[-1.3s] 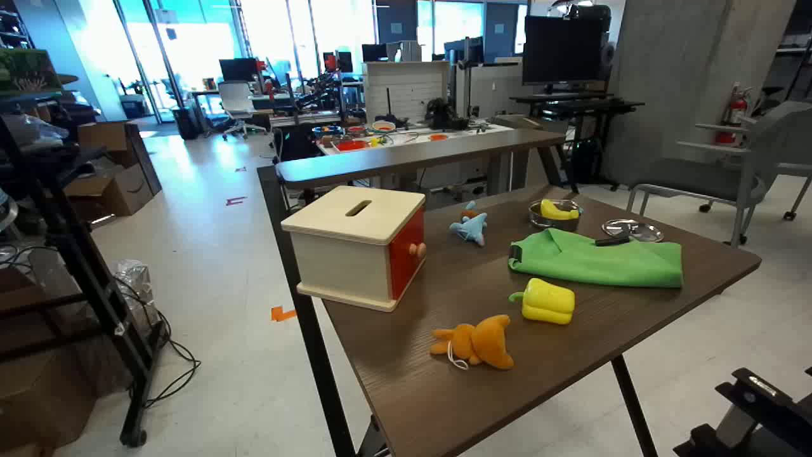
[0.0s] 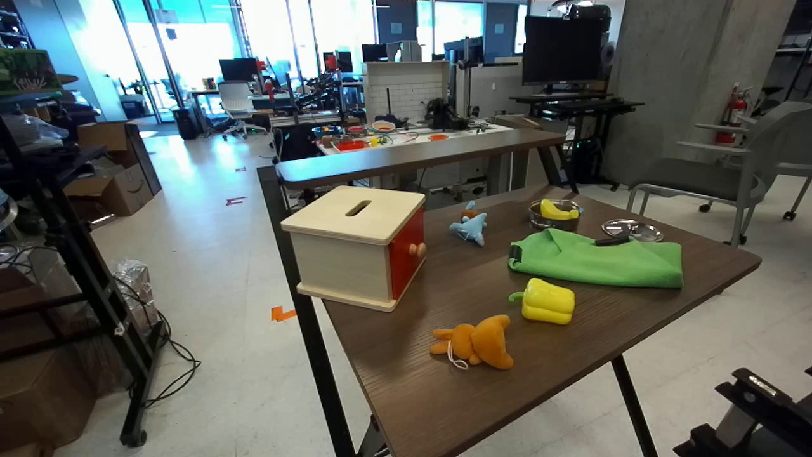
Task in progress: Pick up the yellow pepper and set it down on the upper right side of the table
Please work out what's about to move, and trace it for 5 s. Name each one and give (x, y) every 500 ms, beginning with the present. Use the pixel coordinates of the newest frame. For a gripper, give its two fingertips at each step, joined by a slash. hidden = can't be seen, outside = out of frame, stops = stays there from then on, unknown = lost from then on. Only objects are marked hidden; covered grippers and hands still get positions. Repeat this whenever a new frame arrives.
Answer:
yellow bell pepper: (546, 301) (546, 301) (546, 301) (546, 301) (546, 301) (546, 300) (546, 300) (546, 299) (554, 267) (570, 208) (586, 156)
gripper: outside outside outside (739, 67)/(697, 86) (657, 183)/(633, 211) (620, 249)/(603, 288) (586, 272)/(571, 316) (563, 286)/(551, 318) (556, 284)/(548, 304) (561, 211)/(549, 224) (601, 153)/(584, 160)

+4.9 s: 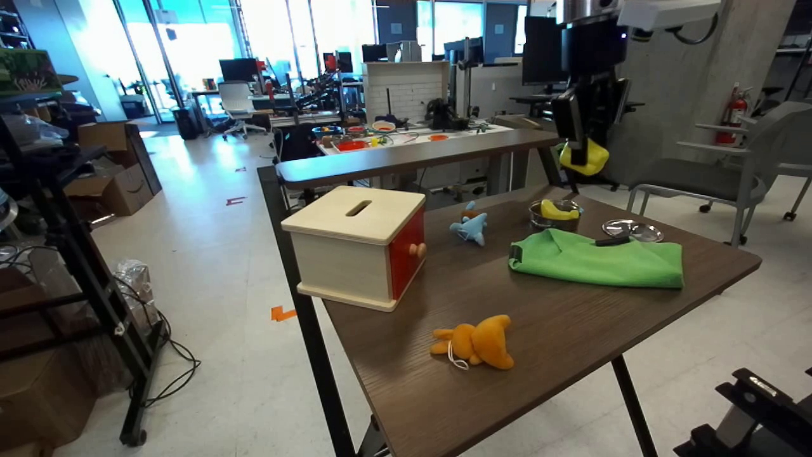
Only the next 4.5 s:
yellow bell pepper: (584, 156) (601, 156) (619, 155) (623, 174) (625, 194) (624, 200) (622, 206) stops
gripper: (596, 156)/(580, 164) (622, 152)/(603, 158) (633, 157)/(612, 162) (641, 180)/(619, 185) (639, 196)/(617, 201) (638, 206)/(614, 212) (646, 195)/(601, 207) (615, 153)/(571, 161) (567, 110)/(527, 115) (565, 114)/(531, 122)

